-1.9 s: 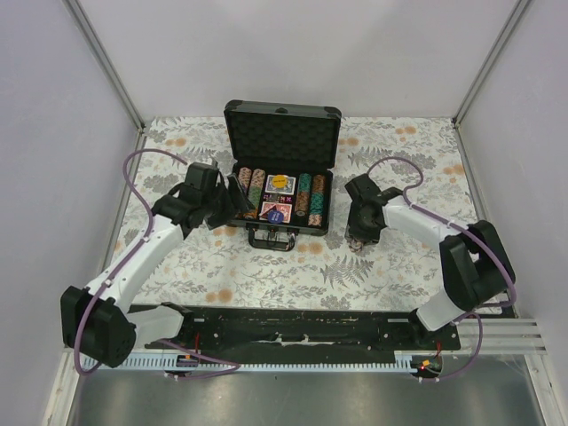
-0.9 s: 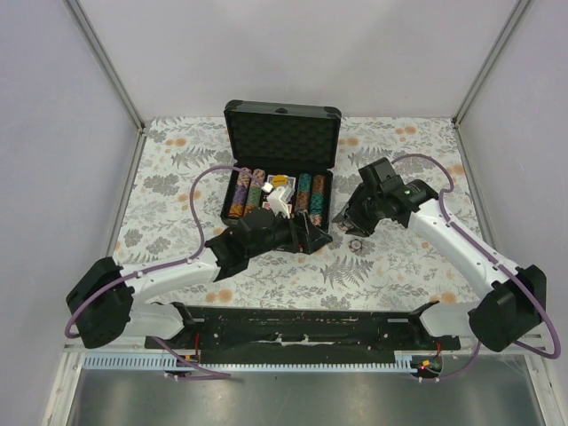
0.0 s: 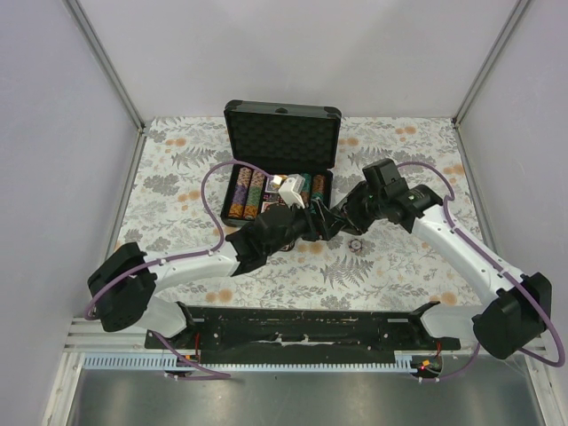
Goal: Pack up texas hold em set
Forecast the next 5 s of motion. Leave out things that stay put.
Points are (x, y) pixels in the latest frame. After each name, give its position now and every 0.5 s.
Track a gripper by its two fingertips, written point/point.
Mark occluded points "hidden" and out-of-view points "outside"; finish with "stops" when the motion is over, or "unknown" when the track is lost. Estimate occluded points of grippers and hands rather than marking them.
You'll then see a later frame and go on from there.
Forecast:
patterned poker chip: (337, 225) (335, 225) (332, 225) (324, 220) (287, 190) (296, 206) (300, 210) (302, 215) stops
robot's left gripper: (327, 218)/(346, 220) (332, 218)/(342, 217) (331, 219)/(334, 218) (321, 225)/(325, 224) (285, 190)/(289, 192) (290, 204)/(292, 207) (295, 207)/(296, 211) (298, 213)/(298, 216) (297, 215)/(297, 219) (297, 213)/(297, 222) (298, 189)/(301, 211)
robot's right gripper: (327, 216)/(335, 227) (325, 214)/(333, 226) (322, 215)/(329, 227) (321, 202)/(336, 223) (358, 196)/(376, 215) (374, 195)/(392, 215) (376, 198)/(392, 218) (374, 201)/(390, 221) stops

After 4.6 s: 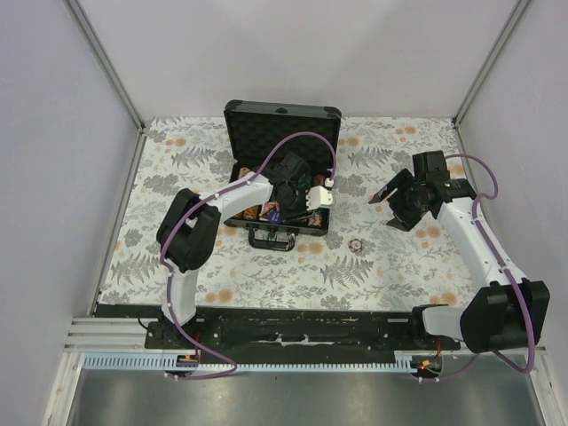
robot's left gripper: (297, 212)/(297, 223) (298, 189)/(301, 211) (299, 192)/(302, 213) (297, 184)/(302, 208) (275, 172)/(292, 196) (247, 180)/(274, 194) (251, 185)/(267, 191) (252, 187)/(267, 192) (251, 189)/(265, 194) (250, 189)/(264, 194) (252, 192)/(270, 198)
robot's right gripper: (371, 203)/(387, 222) (371, 206)/(387, 225) (371, 206)/(387, 225) (371, 208)/(387, 224) (344, 207)/(357, 212) (304, 212)/(304, 212) (296, 219)/(296, 219) (296, 224)/(296, 224) (304, 218)/(304, 218) (306, 216)/(306, 216) (336, 222)/(356, 224)

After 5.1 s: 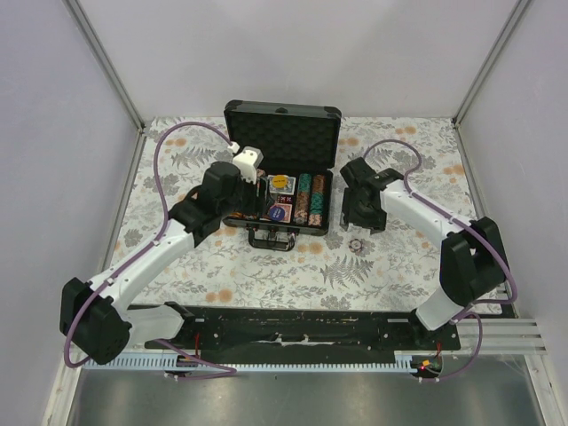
patterned poker chip: (357, 244) (357, 244) (357, 244) (357, 244) (357, 244) (355, 244) (346, 230) (328, 218) (315, 212) (311, 209) (308, 211)
robot's left gripper: (255, 195)/(273, 201) (258, 202)/(275, 207) (257, 204)/(274, 209) (257, 204)/(274, 209) (257, 205)/(274, 210) (256, 206)/(274, 211) (263, 214)/(282, 218) (294, 223)/(312, 225) (304, 216)/(319, 217) (304, 208)/(309, 208) (306, 210)/(307, 210)
robot's right gripper: (347, 229)/(370, 232) (346, 237)/(369, 241) (347, 243)/(366, 246) (349, 244)/(363, 247) (348, 245)/(362, 248) (348, 246)/(360, 248) (342, 225)/(354, 228) (321, 214)/(332, 220) (305, 206)/(315, 214) (300, 205)/(309, 214) (299, 204)/(310, 215)

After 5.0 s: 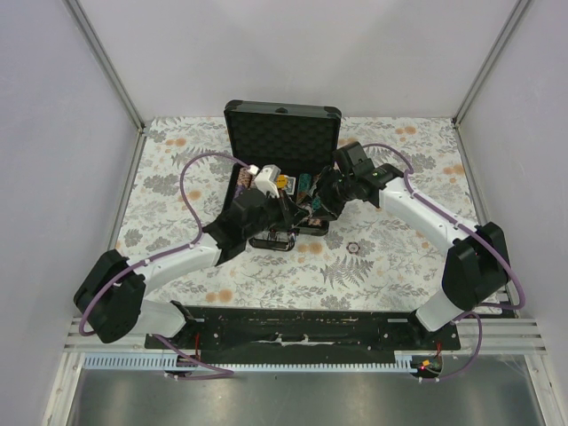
patterned poker chip: (308, 211) (297, 227) (301, 222) (303, 218) stops
robot's left gripper: (306, 211)/(307, 211) (298, 223)/(299, 224) (298, 215)/(299, 217) (298, 221)/(299, 223) (301, 218)/(302, 220) (299, 219)/(299, 221) (298, 217)/(299, 223) (298, 214)/(299, 221) (295, 198)/(298, 206) (268, 169)/(290, 189) (256, 168)/(281, 182)
robot's right gripper: (299, 203)/(311, 216) (335, 193)/(352, 207) (358, 214)/(376, 226) (358, 217)/(377, 229) (358, 218)/(376, 230) (357, 219)/(375, 230) (357, 219)/(375, 230) (356, 219)/(374, 231) (346, 236)/(366, 244) (343, 246)/(363, 252) (346, 245)/(361, 249)

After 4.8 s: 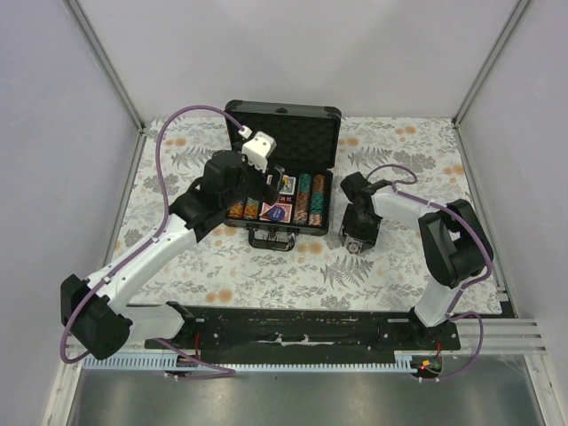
patterned poker chip: (353, 248) (352, 245) (341, 232) (319, 213) (313, 207) (310, 205) (306, 210) (305, 214) (307, 218) (307, 212) (306, 207)
robot's left gripper: (258, 167)/(283, 182) (261, 175)/(285, 188) (277, 212)/(297, 220) (296, 208)/(312, 209) (301, 207)/(312, 206) (307, 203)/(307, 203) (304, 211)/(304, 211) (307, 212)/(307, 212) (305, 215)/(305, 215) (283, 200)/(293, 204) (253, 204)/(267, 204)
robot's right gripper: (345, 244)/(361, 249) (348, 246)/(359, 249) (337, 224)/(347, 229) (315, 208)/(324, 215) (307, 202)/(315, 210) (305, 200)/(313, 208) (308, 194)/(326, 204) (306, 210)/(310, 210) (307, 213)/(307, 212) (308, 208)/(308, 208) (303, 208)/(303, 208)

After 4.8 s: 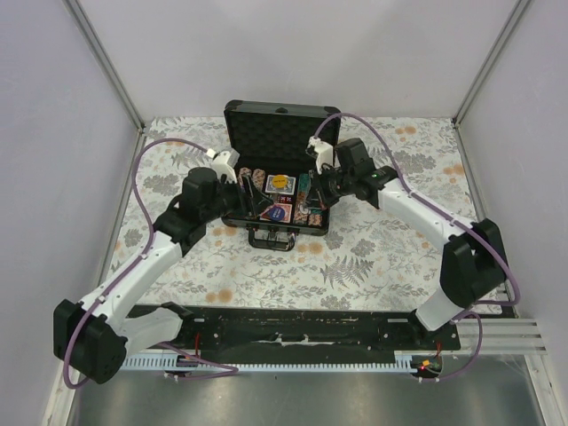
black poker case lid: (282, 135) (282, 135) (282, 135) (282, 135) (282, 135) (282, 135) (282, 135) (282, 135) (278, 149) (275, 187) (275, 190)
robot's left gripper: (257, 200)/(272, 201) (253, 208)/(265, 208) (253, 207)/(264, 207) (252, 207)/(264, 207) (251, 209)/(263, 209) (244, 205)/(256, 204) (227, 193)/(242, 191) (222, 190)/(238, 188) (221, 192)/(237, 190) (219, 211)/(234, 208) (237, 236)/(253, 231)
robot's right gripper: (304, 204)/(304, 204) (299, 212)/(299, 212) (298, 213)/(298, 213) (301, 218)/(301, 218) (297, 222)/(299, 217) (293, 197)/(310, 177) (326, 117)/(355, 107) (324, 112)/(344, 111) (325, 149)/(337, 149) (321, 233)/(332, 230) (310, 204)/(335, 201)

